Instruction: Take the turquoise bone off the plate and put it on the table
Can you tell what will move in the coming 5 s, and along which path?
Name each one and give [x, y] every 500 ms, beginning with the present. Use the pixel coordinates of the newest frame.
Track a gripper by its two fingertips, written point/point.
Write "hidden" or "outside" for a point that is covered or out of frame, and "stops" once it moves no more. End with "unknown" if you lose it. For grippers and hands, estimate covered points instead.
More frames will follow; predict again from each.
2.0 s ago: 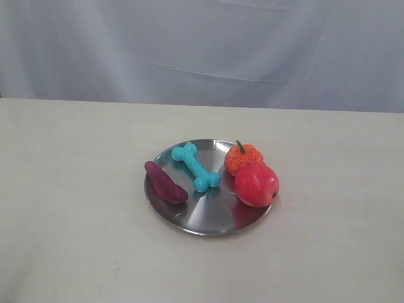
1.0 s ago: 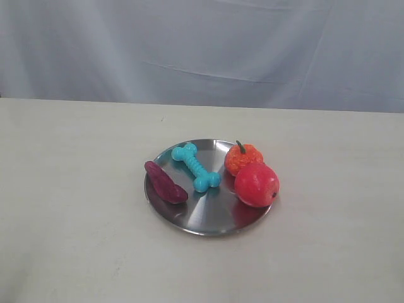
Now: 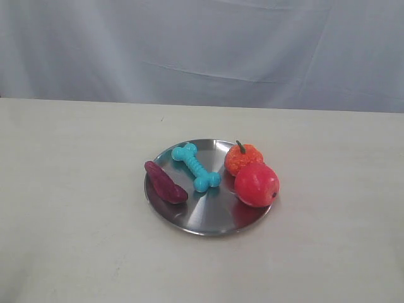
robot's right gripper: outside outside outside [313, 103]/[313, 103] [223, 122]/[223, 122] [204, 148]/[204, 148] [187, 154]/[215, 143] [183, 150]/[206, 139] [182, 162]/[203, 151] [184, 173]/[205, 162] [183, 174]/[204, 162]

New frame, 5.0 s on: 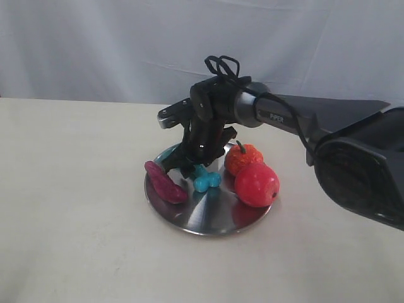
turquoise toy bone: [196, 167] [196, 167] [196, 168] [197, 123] [243, 70] [286, 102] [325, 155] [322, 178] [316, 187] [319, 187] [319, 192]
robot's right gripper: [183, 174]/[204, 162] [185, 172]/[201, 164] [188, 171]/[200, 165] [185, 134]/[198, 128] [215, 54]/[233, 51] [354, 94]/[376, 92] [331, 160]/[350, 160] [310, 177]/[327, 177] [306, 186]/[321, 185] [309, 188]/[324, 186] [310, 195]/[325, 193]

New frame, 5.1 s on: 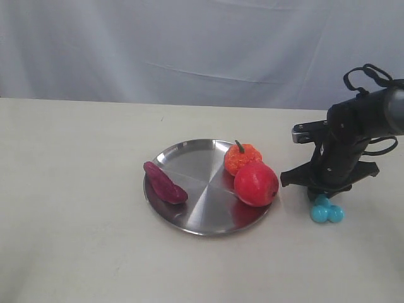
robot's right gripper: [310, 196]/[325, 194] [310, 196]/[325, 194] [304, 181]/[336, 178] [340, 144]/[381, 142] outside outside outside outside outside outside outside

